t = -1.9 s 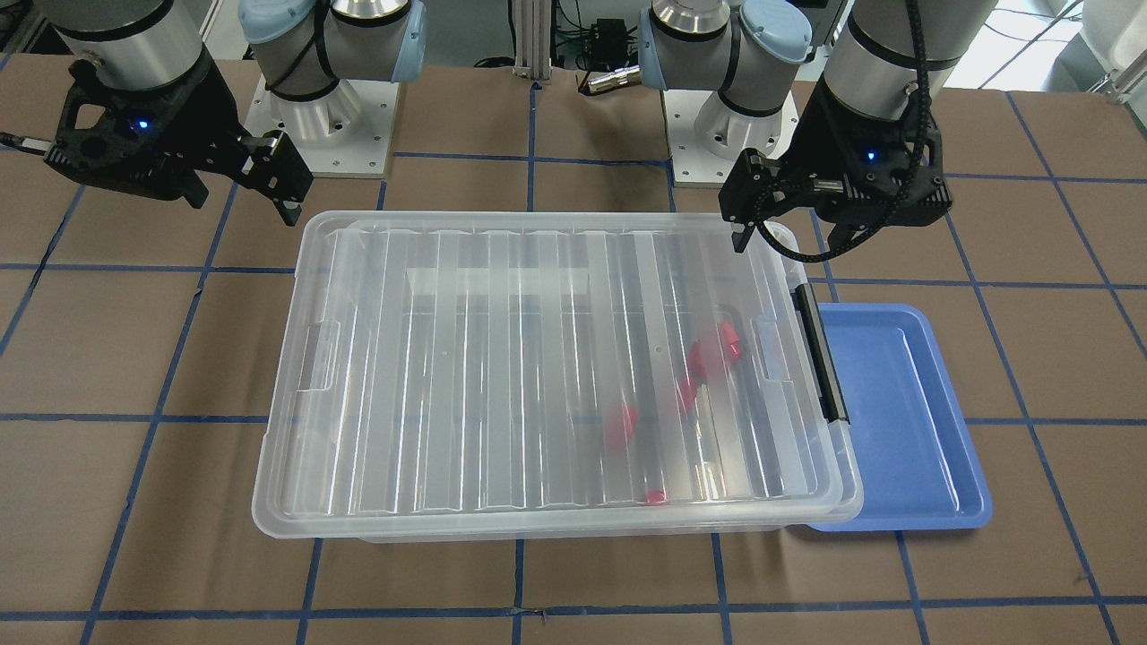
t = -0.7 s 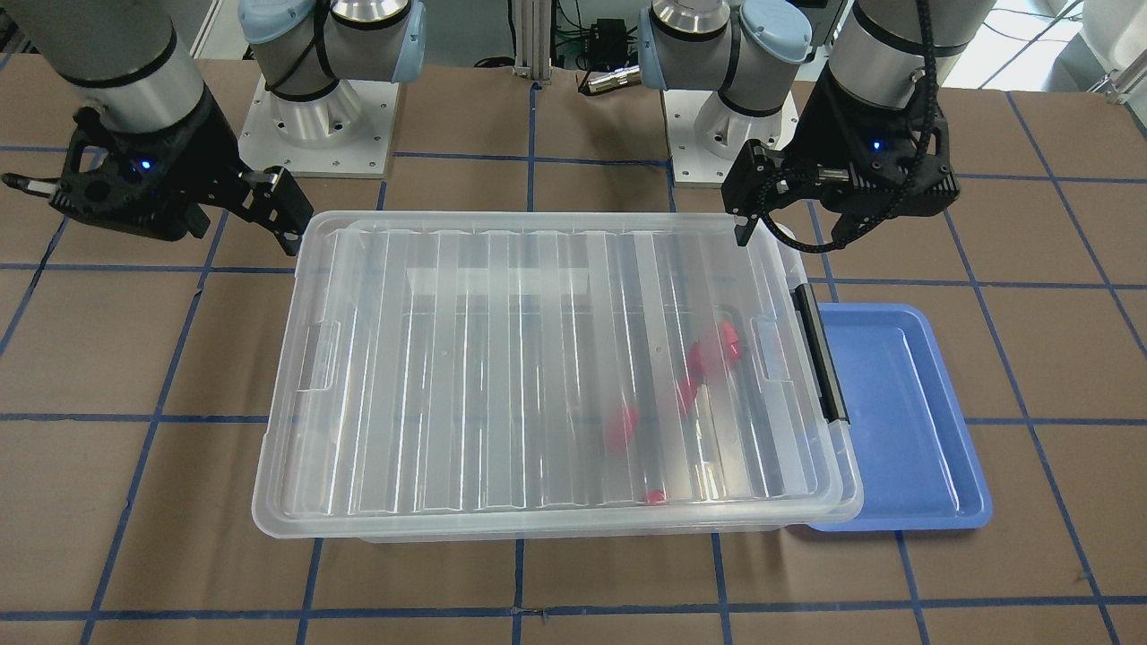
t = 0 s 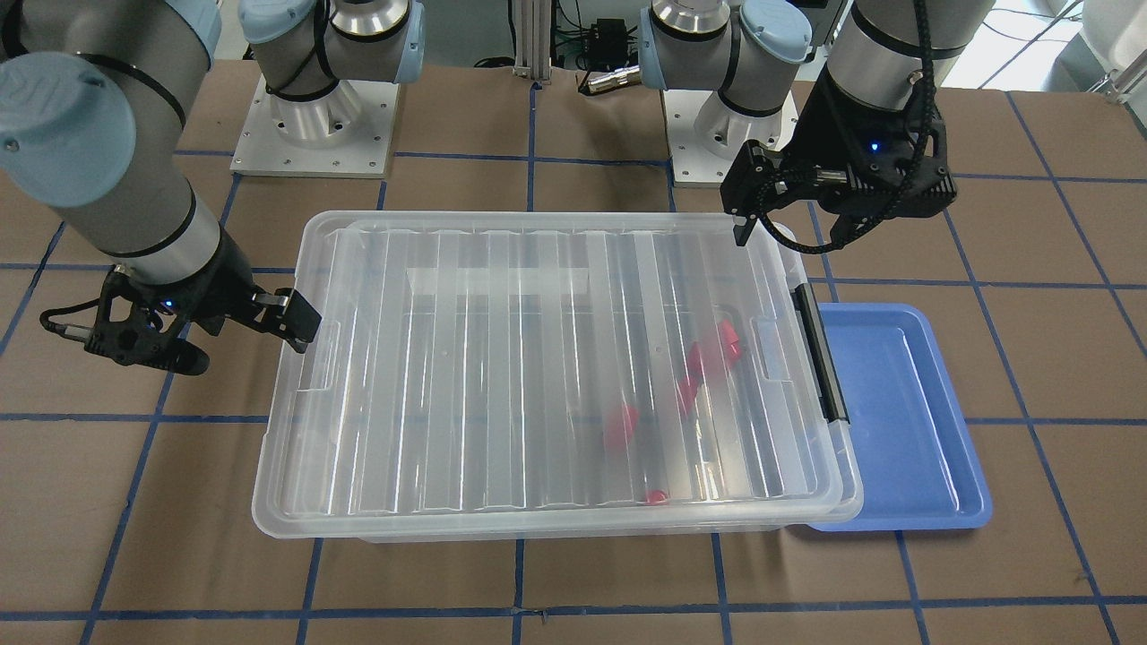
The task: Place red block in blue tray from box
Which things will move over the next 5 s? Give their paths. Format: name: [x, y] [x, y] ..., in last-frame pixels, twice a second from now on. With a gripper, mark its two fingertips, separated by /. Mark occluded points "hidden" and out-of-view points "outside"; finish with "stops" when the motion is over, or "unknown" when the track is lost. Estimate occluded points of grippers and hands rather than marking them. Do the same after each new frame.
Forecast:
clear plastic box lid: [550, 366] [550, 366] [541, 366] [515, 366] [481, 366] [442, 365] [418, 365] [393, 364] [381, 364] [370, 364] [362, 364]
robot's left gripper: [830, 243]/[742, 240] [830, 243]/[742, 240] [831, 242]/[743, 240] [831, 238]/[743, 235] [824, 235]/[736, 232] [820, 238]/[733, 236] [800, 254]/[713, 250] [788, 271]/[704, 267] [786, 331]/[708, 329] [763, 372]/[692, 371] [742, 375]/[677, 375]
robot's right gripper: [301, 343]/[223, 326] [304, 362]/[230, 345] [298, 373]/[224, 356] [261, 380]/[188, 360] [223, 385]/[150, 365] [177, 384]/[101, 368] [138, 381]/[57, 369] [117, 383]/[34, 373] [103, 383]/[17, 375] stops

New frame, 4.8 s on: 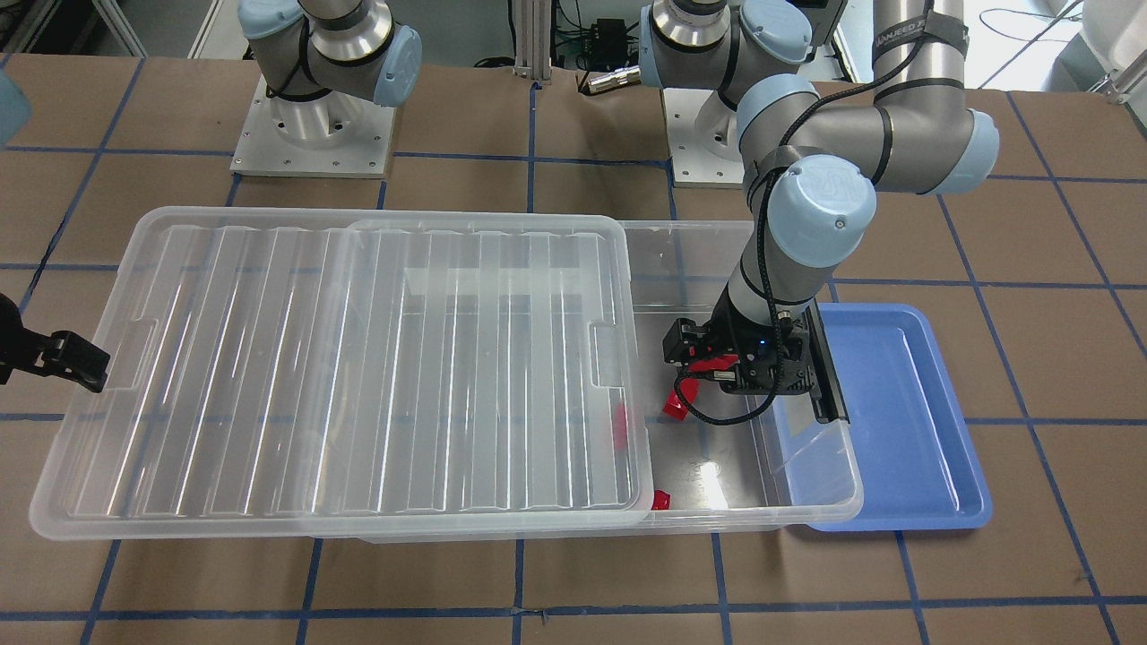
red block: [679, 400] [679, 400] [678, 401] [679, 403] [686, 407] [705, 407] [728, 402] [767, 380] [805, 357] [830, 366] [850, 387]
robot's left gripper: [747, 372]/[680, 371] [730, 381]/[667, 379] [721, 391]/[659, 389] [718, 402]/[659, 400] [707, 405]/[666, 403] [702, 409]/[679, 408] [730, 406]/[707, 406] [743, 375]/[718, 377] [824, 345]/[795, 347] [907, 368]/[880, 368] [895, 395]/[872, 394]
robot's right gripper: [96, 383]/[9, 375] [94, 384]/[7, 376] [81, 383]/outside [77, 378]/outside [67, 341]/outside [57, 304]/outside [69, 296]/outside [71, 296]/outside [67, 300]/outside [55, 303]/outside [20, 311]/outside

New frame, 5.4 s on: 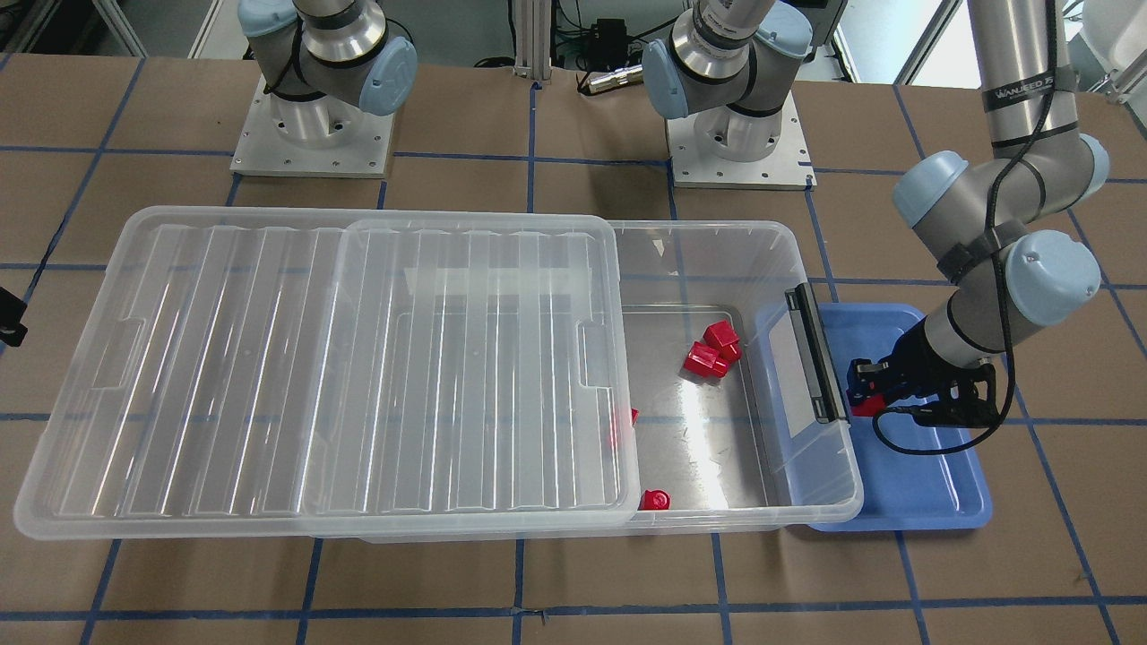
clear plastic box lid: [349, 364] [349, 364] [350, 364] [369, 364] [421, 365] [462, 366] [494, 366] [524, 366] [533, 366] [542, 366] [545, 366]
robot's left gripper: [877, 401]/[854, 400] [919, 389]/[857, 387] [938, 329]/[864, 325] [852, 252]/[761, 242] [831, 217]/[738, 203] [823, 225]/[734, 212] [823, 216]/[734, 205] [826, 203]/[736, 191] [832, 201]/[743, 190] [840, 201]/[751, 192] [841, 203]/[751, 194]
robot's right gripper: [14, 336]/outside [35, 355]/outside [62, 370]/outside [82, 375]/outside [135, 384]/[49, 378] [190, 390]/[106, 381] [230, 391]/[147, 381] [250, 390]/[168, 382] [259, 389]/[178, 381] [258, 390]/[176, 382] [233, 345]/[142, 336]

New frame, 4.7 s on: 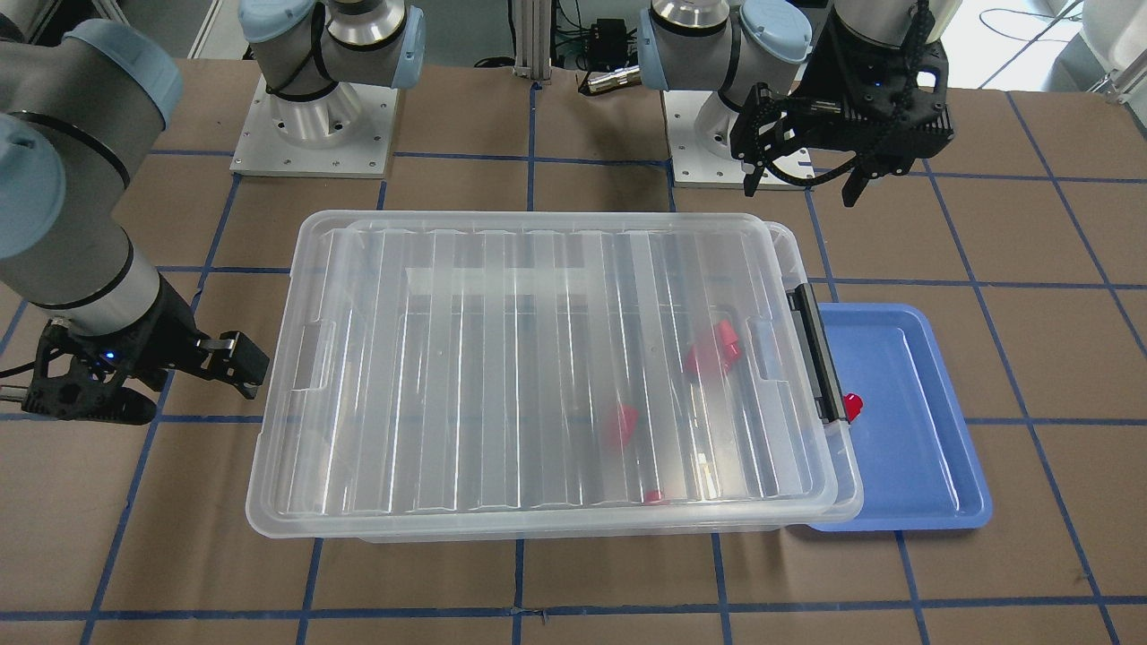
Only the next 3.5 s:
robot's right gripper: [249, 387]/[164, 380] [230, 297]/[138, 287] [291, 238]/[199, 228] [299, 234]/[208, 222] [293, 224]/[201, 212] [289, 225]/[197, 212] stops

